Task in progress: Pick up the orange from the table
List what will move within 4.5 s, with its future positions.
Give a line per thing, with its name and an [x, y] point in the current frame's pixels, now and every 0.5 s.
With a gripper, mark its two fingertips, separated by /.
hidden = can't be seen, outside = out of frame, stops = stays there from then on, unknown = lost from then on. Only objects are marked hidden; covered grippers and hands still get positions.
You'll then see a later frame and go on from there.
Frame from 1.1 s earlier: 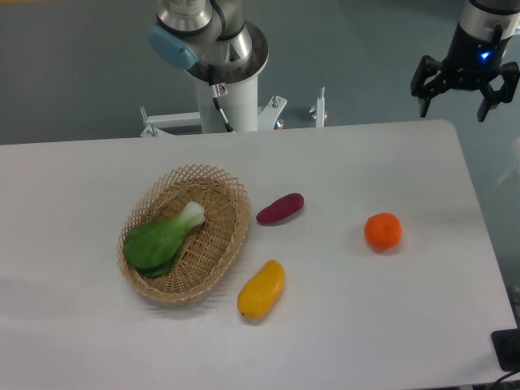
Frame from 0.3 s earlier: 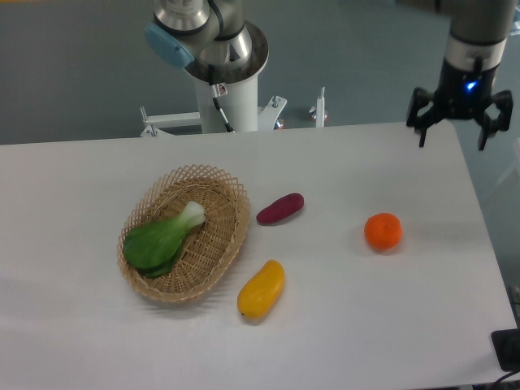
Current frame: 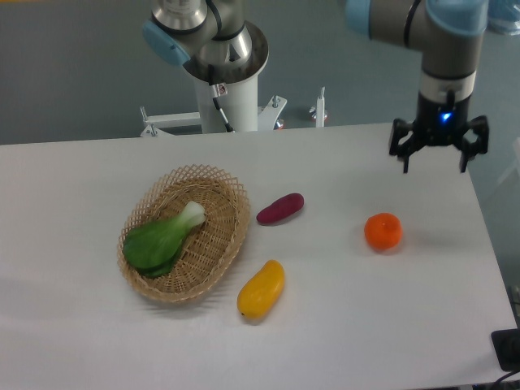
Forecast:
gripper: [466, 161]/[413, 161] [429, 194]/[380, 195] [413, 210]/[368, 211] [404, 219]/[362, 220] [414, 224]/[373, 227] [407, 229]/[365, 232] [403, 230]/[367, 233] [401, 231]/[370, 233] stops

